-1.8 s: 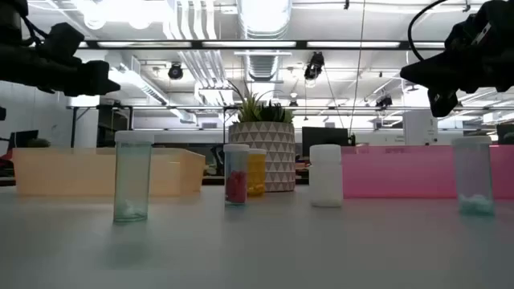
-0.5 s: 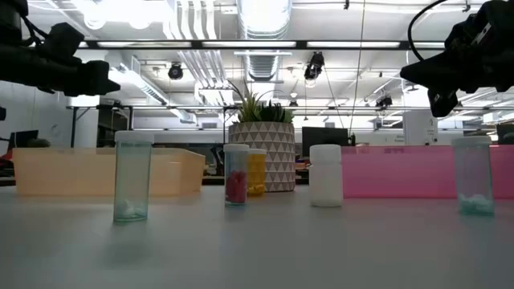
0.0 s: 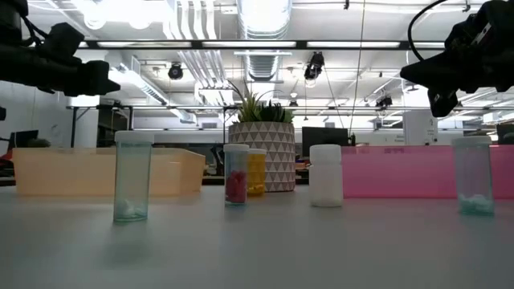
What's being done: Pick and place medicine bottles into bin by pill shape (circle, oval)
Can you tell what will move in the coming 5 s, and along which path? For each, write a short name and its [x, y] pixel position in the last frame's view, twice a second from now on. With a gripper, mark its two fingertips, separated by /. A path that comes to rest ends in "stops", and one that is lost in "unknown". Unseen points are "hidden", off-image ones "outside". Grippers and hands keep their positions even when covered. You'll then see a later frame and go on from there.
robot's left gripper: [119, 90]/[119, 90] [118, 90]/[118, 90] [118, 90]/[119, 90] [119, 90]/[119, 90] [128, 60]/[128, 60] [132, 26]/[132, 26] outside outside outside [243, 86]/[243, 86] [245, 109]/[245, 108]
robot's right gripper: [403, 84]/[403, 86] [403, 84]/[403, 86] [403, 84]/[403, 86] [402, 81]/[401, 82] [401, 64]/[400, 66] [402, 37]/[401, 39] [413, 7]/[413, 8] stops

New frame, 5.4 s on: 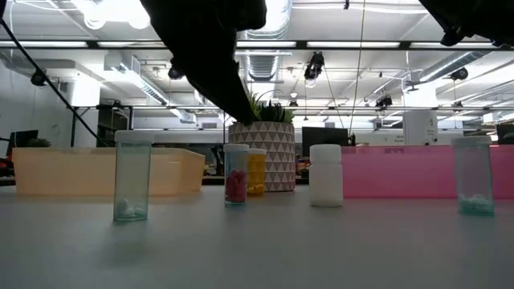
clear bottle with red pills: [236, 175] [236, 175] [227, 164] [205, 138] [183, 111] [141, 128] hidden hidden hidden hidden hidden
robot's left gripper: [249, 122]/[250, 118] [241, 149]/[243, 148] [239, 156]/[239, 156] [238, 154]/[237, 154] [201, 84]/[201, 83] [126, 122]/[131, 121] [111, 147]/[117, 148] [106, 159]/[111, 162] [104, 159]/[112, 164] [104, 146]/[112, 150] [147, 104]/[153, 104]
robot's right gripper: [412, 6]/[411, 7] [411, 8]/[411, 8] [411, 8]/[411, 9] [411, 8]/[411, 9] [408, 15]/[408, 16] [407, 16]/[407, 17] [407, 16]/[407, 17] [407, 16]/[407, 17] [407, 17]/[407, 17] [407, 17]/[406, 18] [404, 24]/[403, 25]

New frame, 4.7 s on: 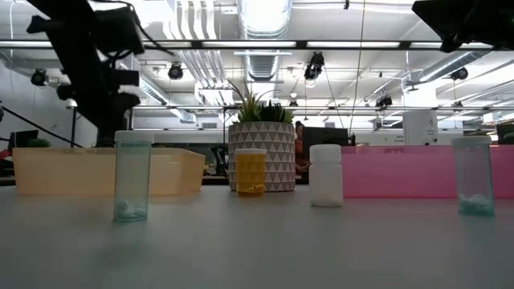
robot's left gripper: [114, 134]/[121, 137] [181, 77]/[185, 74] [208, 44]/[211, 41] [206, 52]/[208, 52] stops
robot's right gripper: [407, 17]/[406, 18] [398, 30]/[398, 31] [374, 38]/[373, 39] [344, 46]/[344, 48] [327, 43]/[327, 45] [366, 69]/[367, 71] [478, 88]/[478, 91] [466, 94]/[476, 101] [455, 125]/[477, 134] [453, 158]/[473, 164] [454, 164]/[471, 169]

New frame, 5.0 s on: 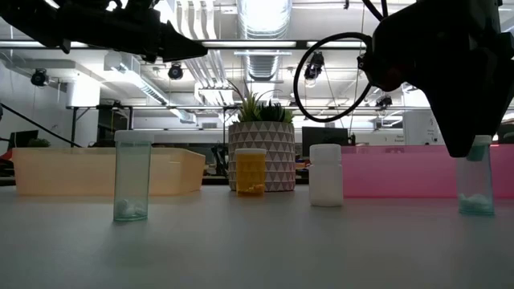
green bottle with white pills: [474, 176] [475, 175] [411, 124] [373, 102] [372, 124] [371, 146] [370, 160] hidden hidden hidden hidden
robot's right gripper: [454, 164]/[471, 169] [458, 165]/[469, 168] [405, 106]/[416, 114] [349, 96]/[357, 101] [338, 111]/[344, 114] [355, 133]/[360, 133] [360, 160]/[366, 159] [354, 167]/[360, 166] [346, 167]/[353, 166] [345, 165]/[351, 165] [346, 144]/[353, 144]

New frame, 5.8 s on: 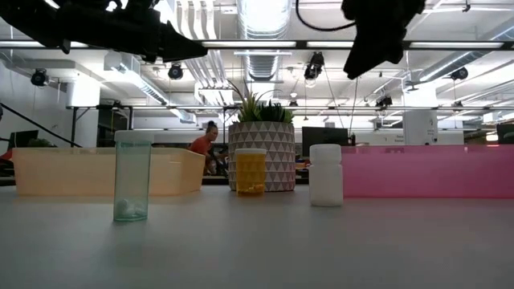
robot's left gripper: [204, 52]/[206, 50] [204, 51]/[206, 46] [206, 44]/[208, 34] [227, 14]/outside [261, 8]/outside [248, 49]/[251, 41] [241, 103]/[244, 99] [243, 133]/[250, 131] [253, 139]/[263, 137] [252, 146]/[261, 145] [250, 154]/[259, 155]
robot's right gripper: [343, 71]/[347, 77] [347, 35]/[344, 43] [370, 6]/[363, 15] outside/[368, 3] outside/[368, 2] outside/[368, 2] outside/[367, 5] [373, 2]/[366, 8] stops

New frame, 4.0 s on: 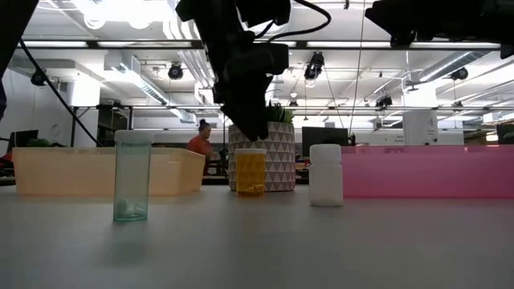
amber pill bottle: [251, 173] [251, 173] [251, 173] [251, 173] [254, 161] [228, 103] [184, 103] [168, 132] [169, 155] hidden hidden
robot's left gripper: [253, 139]/[263, 137] [252, 146]/[261, 145] [250, 154]/[259, 155] [251, 155]/[258, 155] [252, 147]/[258, 147] [228, 86]/[231, 80] [182, 84]/[184, 81] [172, 122]/[174, 122] [171, 137]/[174, 140] [180, 154]/[184, 157] [181, 156]/[186, 160]
robot's right gripper: [373, 3]/[366, 9] [373, 3]/[366, 9] [373, 3]/[366, 10] [373, 3]/[366, 9] [373, 4]/[366, 10] [372, 6]/[366, 12] [369, 13]/[364, 18] stops

